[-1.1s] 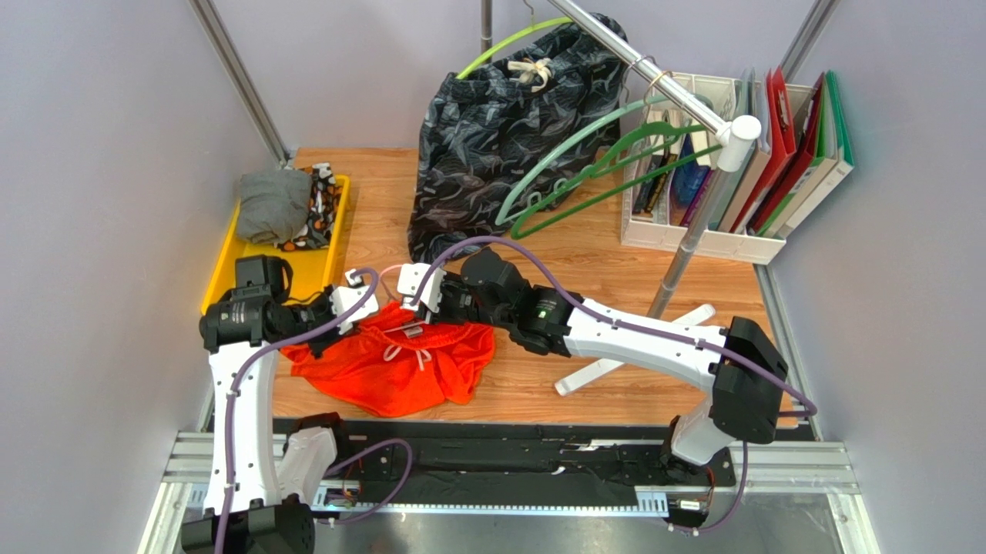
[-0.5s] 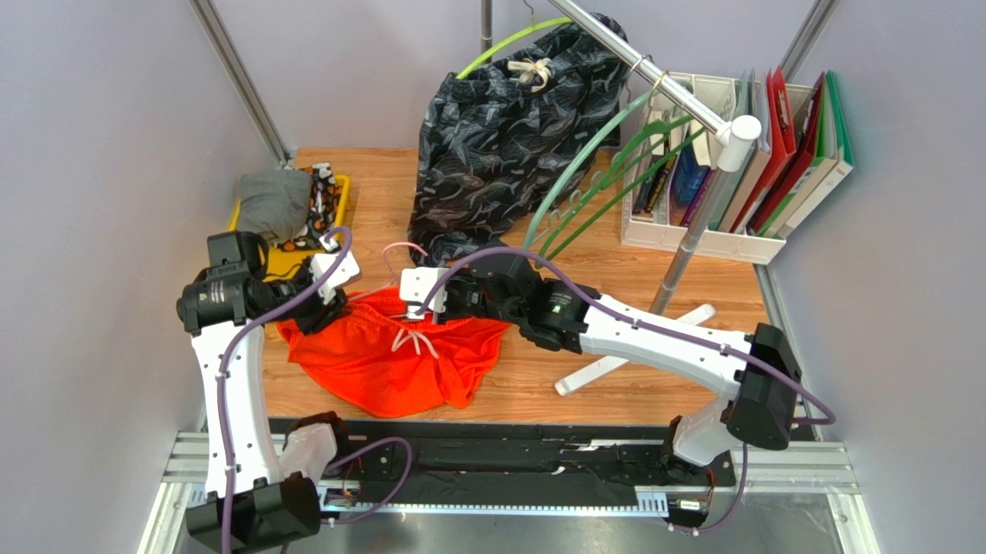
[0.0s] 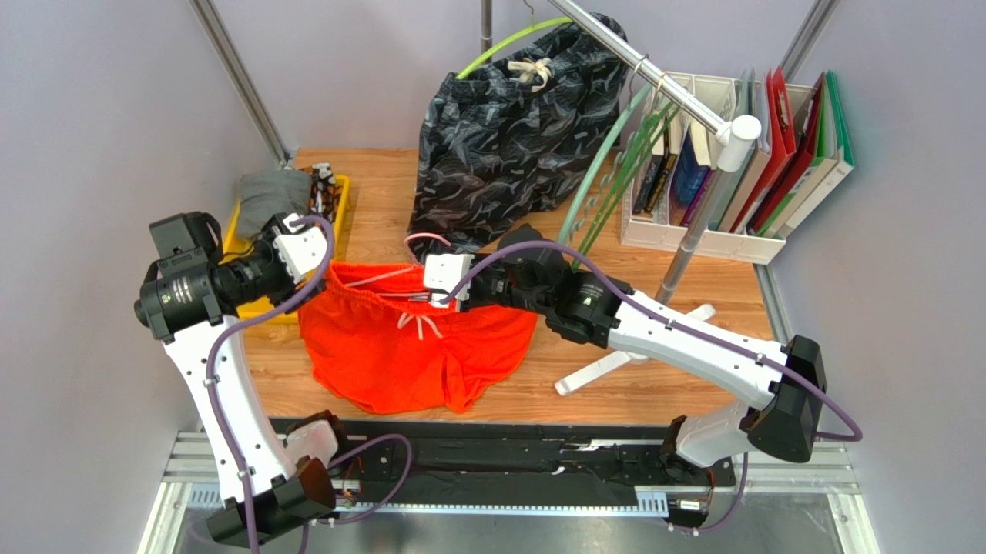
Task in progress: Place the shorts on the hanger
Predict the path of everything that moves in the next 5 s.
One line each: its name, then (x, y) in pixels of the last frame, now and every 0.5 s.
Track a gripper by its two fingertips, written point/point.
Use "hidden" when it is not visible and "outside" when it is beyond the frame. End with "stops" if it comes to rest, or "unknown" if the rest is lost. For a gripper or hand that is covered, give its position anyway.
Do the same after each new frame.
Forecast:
orange shorts: (413, 334) (416, 340) (424, 328) (423, 318) (423, 296) (434, 267) (472, 223) (505, 185) (514, 177) stops
pink wire hanger: (419, 280) (419, 282) (425, 259) (423, 249) (420, 220) (436, 179) (493, 115) (528, 84) (538, 78) stops
pale teal hanger: (610, 158) (613, 160) (622, 159) (619, 158) (617, 155) (612, 157) (601, 165) (597, 164) stops
robot's left gripper: (308, 243)/(328, 279) (310, 249)/(333, 292) (312, 257)/(338, 302) (344, 274)/(353, 299) (356, 277)/(356, 277) (381, 268)/(381, 268) (437, 180)/(437, 180) (480, 144)/(480, 144) (495, 138)/(495, 138) (469, 126)/(490, 144) (408, 90)/(448, 128)
robot's right gripper: (445, 269)/(445, 268) (435, 261)/(435, 260) (445, 239)/(445, 237) (441, 240)/(441, 239) (435, 234)/(441, 199) (448, 307)/(453, 240) (470, 374)/(461, 307) (483, 375)/(478, 307) (486, 373)/(483, 307) (490, 372)/(488, 305) (508, 375)/(505, 306)

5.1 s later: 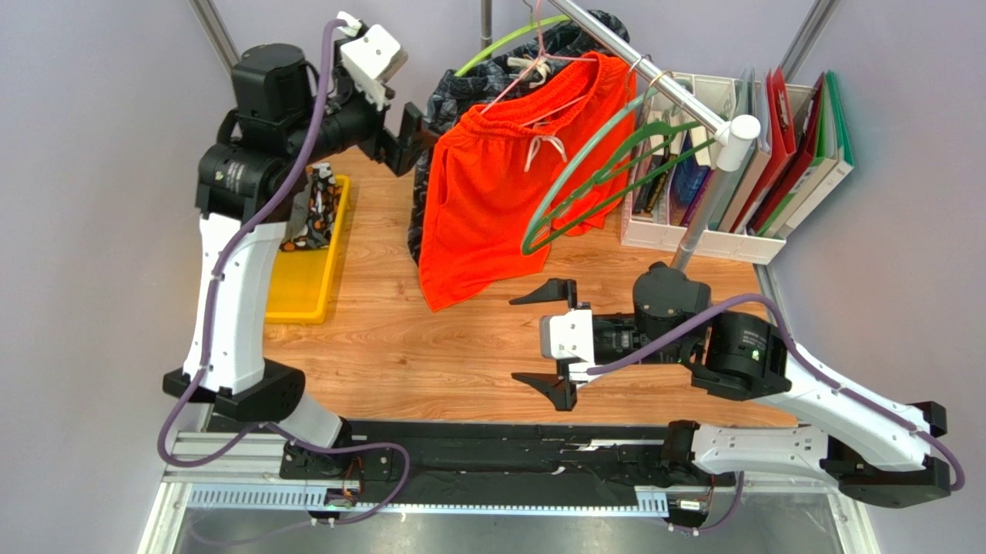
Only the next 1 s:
robot's left gripper: (399, 95)/(438, 134) (377, 218)/(408, 255) (375, 291)/(406, 319)
robot's right gripper: (513, 375)/(509, 305) (567, 339)/(584, 271) (581, 350)/(605, 295)

